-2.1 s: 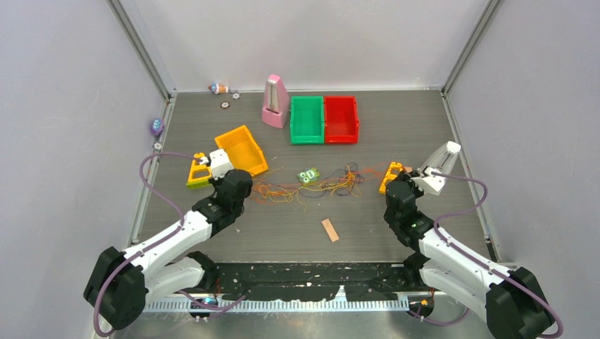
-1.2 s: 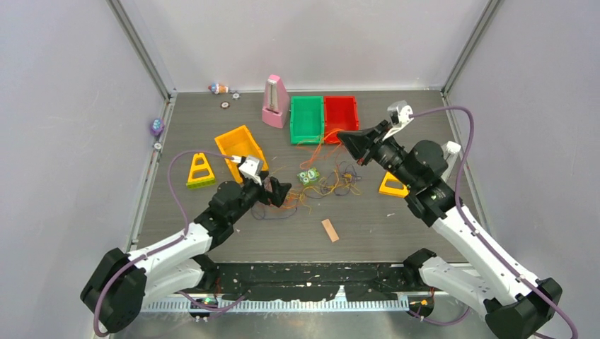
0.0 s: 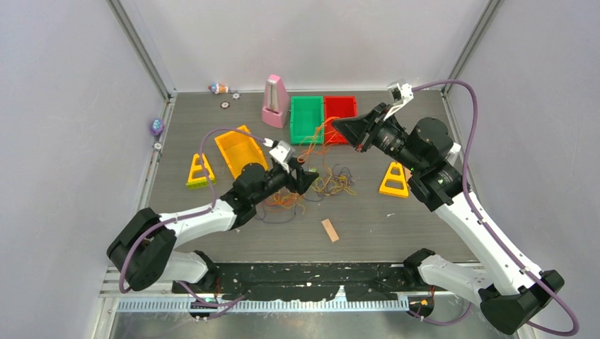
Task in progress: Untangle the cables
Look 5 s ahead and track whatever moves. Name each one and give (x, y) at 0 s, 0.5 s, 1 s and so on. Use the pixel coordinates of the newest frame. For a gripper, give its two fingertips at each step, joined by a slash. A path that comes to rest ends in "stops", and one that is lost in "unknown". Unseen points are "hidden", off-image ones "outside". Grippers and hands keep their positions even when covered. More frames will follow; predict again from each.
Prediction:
orange cable: (314, 152) (310, 186) (302, 173) (299, 156) (299, 139) (308, 121) (240, 107) (245, 119) (248, 121) (228, 149) (230, 138)
orange cable: (292, 196) (299, 197) (300, 197) (300, 198) (300, 197) (302, 195) (307, 195) stops
purple cable: (334, 182) (332, 182) (329, 184) (324, 185) (319, 186) (320, 187) stops
yellow cable: (315, 190) (311, 192) (301, 193) (296, 194) (293, 194) (301, 192) stops
robot's left gripper: (305, 162)/(318, 172) (305, 163)/(306, 164) (291, 152)/(292, 152) (290, 119)/(291, 120) (281, 85)/(282, 85) (250, 72)/(252, 72) (213, 64)/(214, 63) (222, 76)/(224, 76) (220, 79)/(221, 79) (221, 92)/(222, 92) (223, 102)/(224, 101)
robot's right gripper: (334, 122)/(335, 121) (345, 148)/(368, 147) (318, 176)/(335, 164) (289, 195)/(301, 178) (293, 187)/(301, 178) (332, 163)/(334, 163) (339, 167)/(356, 171) (334, 169)/(351, 170) stops

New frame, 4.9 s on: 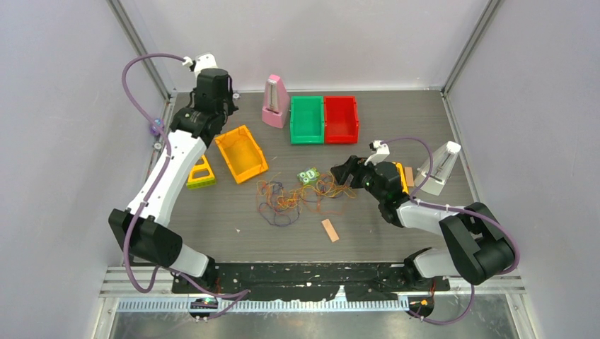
orange cable: (230, 140) (228, 114) (220, 107) (230, 131) (236, 141) (239, 148) (242, 155) stops
robot's left gripper: (223, 101)/(224, 101) (218, 78)/(219, 78) (209, 68)/(210, 67) (212, 87)/(213, 86) (221, 104)/(222, 104) (223, 135)/(224, 134) (234, 140)/(234, 140) (238, 140)/(239, 139) (231, 145)/(244, 135) (228, 134)/(248, 124) (280, 160)/(300, 163)

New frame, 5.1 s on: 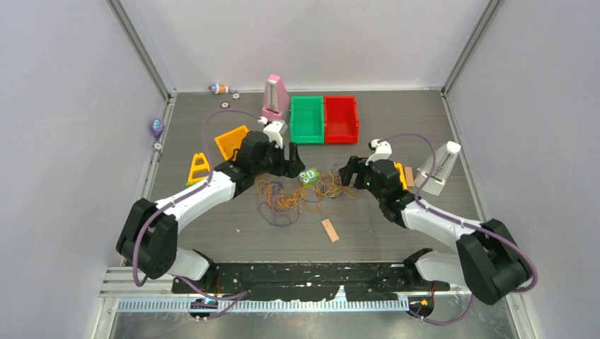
orange cable: (307, 195) (307, 195) (310, 190) (308, 193) (304, 198) (302, 197) (301, 191) (291, 170) (271, 134) (250, 112) (244, 116)
robot's left gripper: (285, 161)/(304, 166) (290, 166)/(306, 173) (296, 164)/(310, 174) (303, 165)/(315, 181) (289, 161)/(305, 176) (316, 174)/(324, 190) (318, 177)/(319, 178) (294, 139)/(295, 139) (257, 94)/(258, 94) (223, 63)/(224, 63) (230, 76)/(231, 76)
robot's right gripper: (341, 170)/(360, 170) (351, 183)/(357, 182) (345, 167)/(346, 166) (321, 171)/(321, 171) (319, 174)/(319, 173) (312, 171)/(312, 170) (310, 171)/(329, 161) (321, 179)/(344, 168) (302, 186)/(321, 176) (315, 179)/(331, 176) (317, 178)/(334, 175)

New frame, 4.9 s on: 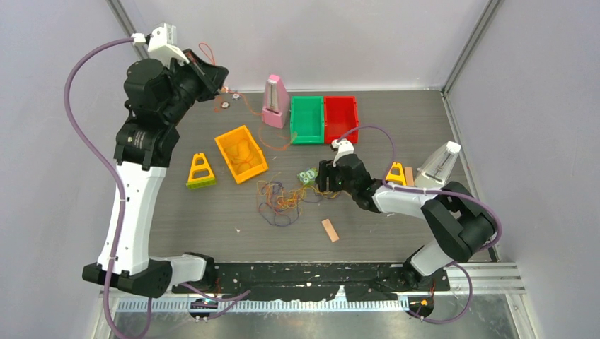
orange cable: (248, 111) (231, 132) (238, 147) (240, 152) stops
robot's left gripper: (226, 69)/(226, 68) (229, 92)/(230, 92) (229, 113)/(230, 113) (226, 123)/(226, 123) (215, 92)/(216, 92) (235, 134)/(236, 133) (245, 129)/(246, 129) (256, 120)/(257, 120) (240, 139)/(240, 138) (230, 145)/(247, 138) (226, 137)/(241, 132)

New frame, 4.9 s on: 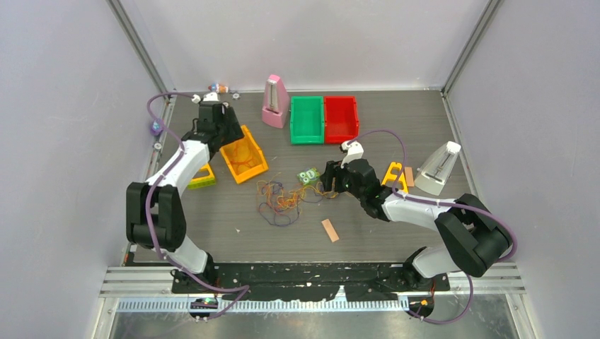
purple cable: (319, 189) (319, 189) (319, 189) (319, 189) (321, 188) (323, 186) (323, 185) (320, 187) (315, 190) (314, 188) (318, 162)
robot's left gripper: (226, 138)/(241, 132) (218, 131)/(232, 125) (222, 133)/(228, 130) (228, 142)/(229, 141) (230, 149)/(238, 146) (246, 148)/(267, 147) (276, 171)/(293, 177) (291, 165)/(303, 175) (306, 172)/(314, 185) (302, 172)/(314, 189) (302, 169)/(315, 184)
robot's right gripper: (321, 177)/(337, 174) (322, 176)/(338, 173) (322, 176)/(339, 173) (322, 176)/(339, 173) (330, 174)/(348, 172) (341, 175)/(349, 175) (339, 178)/(340, 178) (325, 178)/(326, 177) (312, 189)/(312, 189) (319, 181)/(320, 181) (319, 139)/(319, 139)

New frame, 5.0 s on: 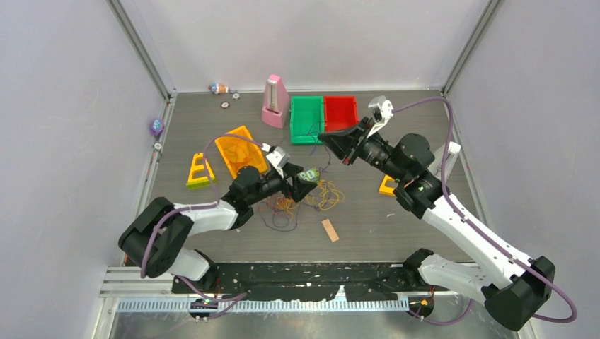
purple cable: (318, 161) (315, 138) (342, 90) (374, 70) (364, 76) (352, 76) (345, 84) (343, 99) (342, 113) (341, 124) (339, 125)
yellow cable: (306, 197) (306, 194) (304, 191) (294, 190) (287, 188) stops
robot's left gripper: (304, 169)/(317, 183) (317, 175)/(325, 183) (325, 178)/(326, 179) (295, 178)/(297, 179) (278, 171)/(279, 171) (275, 169)/(276, 169) (275, 168)/(276, 168) (275, 168)/(276, 168) (275, 168)/(276, 168) (277, 169)/(277, 169) (290, 174)/(291, 174)
robot's right gripper: (319, 135)/(320, 135) (324, 105)/(325, 105) (361, 45)/(362, 45) (417, 5)/(418, 5) (374, 40)/(375, 40) (359, 49)/(359, 49) (349, 58)/(349, 58) (344, 95)/(344, 95) (341, 110)/(341, 110) (330, 109)/(346, 110) (330, 155)/(344, 150)

